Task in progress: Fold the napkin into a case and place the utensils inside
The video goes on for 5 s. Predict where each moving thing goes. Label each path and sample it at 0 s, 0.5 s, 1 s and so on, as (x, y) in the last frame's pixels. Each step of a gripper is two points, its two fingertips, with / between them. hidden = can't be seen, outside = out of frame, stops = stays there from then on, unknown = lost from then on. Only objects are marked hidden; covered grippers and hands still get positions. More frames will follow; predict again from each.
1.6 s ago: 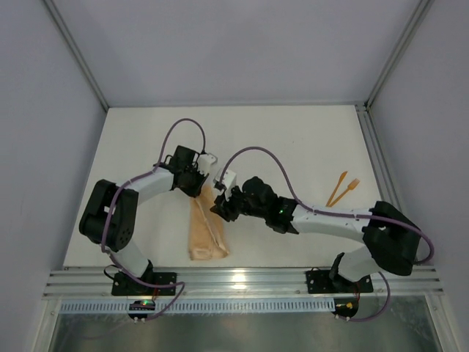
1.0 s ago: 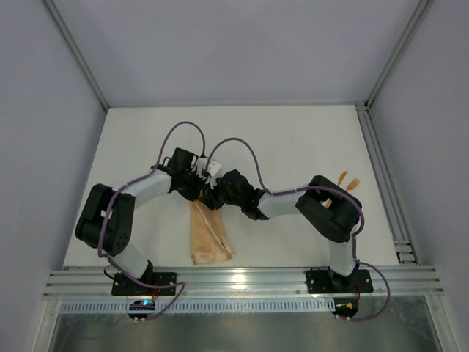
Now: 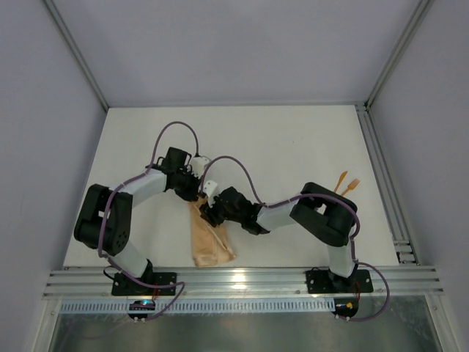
peach cloth napkin: (210, 233) (210, 232) (211, 231) (211, 230) (212, 230) (213, 230) (210, 229) (205, 230) (198, 231) (198, 225) (200, 219)
robot's left gripper: (197, 199)/(197, 199) (198, 199)/(199, 199) (184, 186)/(190, 191) (185, 197)/(191, 204) (193, 194)/(197, 200) (192, 200)/(196, 207) (196, 199)/(196, 200) (198, 195)/(198, 195) stops
robot's right gripper: (201, 216)/(207, 207) (199, 211)/(203, 205) (201, 208)/(202, 207) (204, 205)/(205, 205) (206, 205)/(206, 205) (207, 205)/(207, 205) (207, 205)/(207, 205) (206, 207)/(206, 206) (201, 207)/(202, 206) (201, 203)/(203, 202) (200, 194)/(202, 193)

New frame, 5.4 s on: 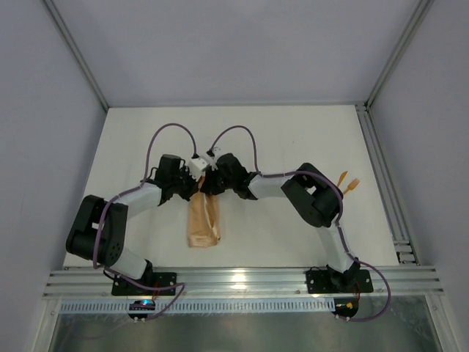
peach cloth napkin: (203, 216) (204, 209) stops
robot's left gripper: (198, 190)/(198, 190) (195, 185)/(196, 185) (193, 185)/(193, 186) (193, 184)/(193, 184) (190, 181)/(195, 184) (184, 168)/(191, 172) (191, 178)/(192, 178) (189, 180)/(189, 180) (187, 183)/(187, 183) (187, 182)/(188, 183) (180, 181)/(186, 186)
robot's right gripper: (202, 190)/(203, 189) (199, 185)/(200, 185) (197, 185)/(199, 184) (195, 185)/(195, 185) (195, 183)/(195, 183) (194, 183)/(195, 183) (194, 183)/(195, 183) (193, 188)/(200, 187) (197, 178)/(200, 178) (192, 184)/(194, 185) (193, 185)/(194, 186)

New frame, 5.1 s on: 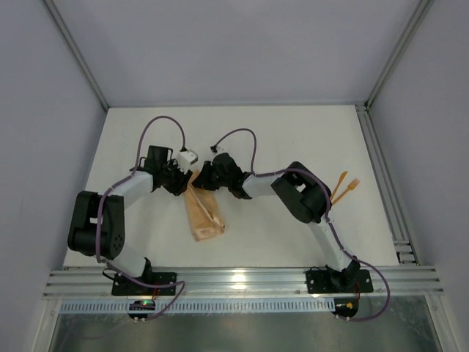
peach cloth napkin: (203, 208) (202, 208) (194, 209) (191, 210) (193, 208) (194, 206) (196, 203) (199, 203) (201, 203) (205, 202) (205, 202)
robot's left gripper: (180, 184)/(186, 189) (184, 187)/(184, 187) (185, 182)/(185, 182) (189, 181)/(189, 181) stops
robot's right gripper: (193, 185)/(194, 186) (193, 186)/(194, 186) (192, 188)/(193, 188) (191, 188)/(192, 188) (191, 181)/(192, 182) (191, 176)/(192, 177) (198, 181)/(200, 181) (195, 177)/(197, 178) (190, 177)/(192, 177) (195, 180)/(199, 181) (200, 198)/(211, 192)

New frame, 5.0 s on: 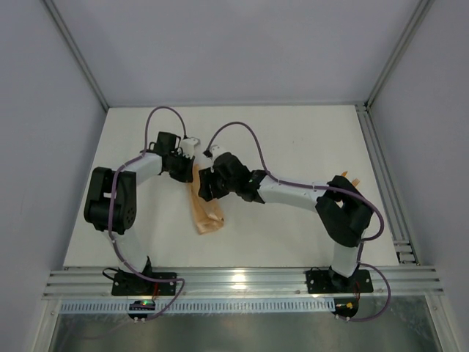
peach cloth napkin: (205, 202) (205, 202) (199, 202) (194, 202) (195, 203) (195, 203) (195, 203) (195, 203) (195, 204) (200, 203) (220, 198)
robot's right gripper: (200, 195)/(211, 190) (208, 221)/(219, 212) (205, 216)/(205, 216) (196, 229)/(196, 229) (187, 225)/(195, 213) (210, 193)/(222, 191) (197, 191)/(206, 193) (192, 189)/(199, 192) (195, 192)/(195, 192) (205, 192)/(205, 192) (219, 187)/(219, 187)

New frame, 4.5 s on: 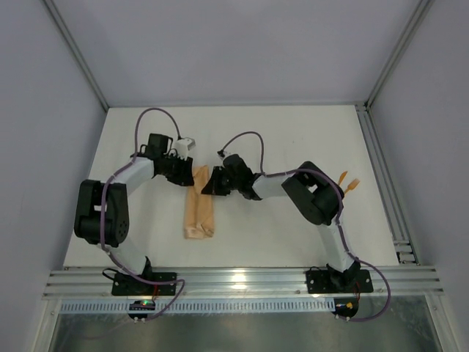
peach cloth napkin: (199, 203) (219, 198) (252, 192) (261, 192) (248, 200) (241, 205) (241, 205) (241, 206) (241, 209) stops
robot's left gripper: (189, 182)/(194, 184) (184, 179)/(189, 181) (181, 179)/(186, 181) (176, 178)/(182, 180) (168, 174)/(174, 176) (161, 173)/(167, 174) (167, 168)/(175, 171) (208, 179)/(215, 184) (208, 188)/(213, 192) (206, 187)/(212, 191) (205, 185)/(210, 190)
robot's right gripper: (203, 192)/(204, 192) (218, 187)/(218, 187) (248, 175)/(249, 174) (276, 167)/(277, 167) (234, 203)/(234, 202) (215, 215)/(221, 201) (223, 207)/(234, 196) (263, 218)/(264, 218) (257, 229)/(257, 229) (253, 218)/(254, 217) (264, 233)/(265, 233)

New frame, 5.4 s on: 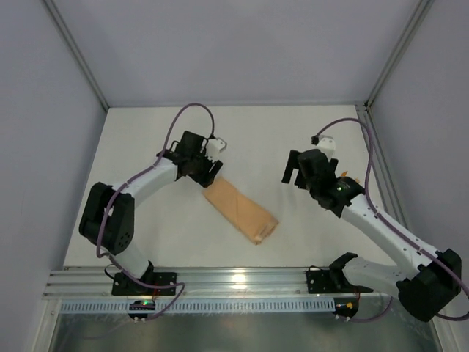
orange plastic fork: (345, 192) (345, 192) (345, 192) (345, 192) (345, 193) (341, 198) (297, 179) (246, 175) (228, 174) stops
robot's left gripper: (202, 173)/(212, 182) (196, 159)/(208, 170) (195, 161)/(208, 172) (195, 162)/(207, 173) (195, 163)/(207, 174) (197, 167)/(208, 179) (192, 183)/(199, 198) (186, 181)/(198, 203) (199, 180)/(212, 205) (216, 187)/(223, 203) (217, 188)/(217, 188)
robot's right gripper: (288, 172)/(314, 178) (347, 190)/(351, 194) (346, 197)/(350, 200) (347, 187)/(351, 190) (345, 188)/(347, 190) (347, 197)/(347, 197) (306, 169)/(306, 169) (246, 168)/(247, 169) (231, 166)/(231, 167) (232, 165)/(232, 165) (235, 168)/(236, 169)

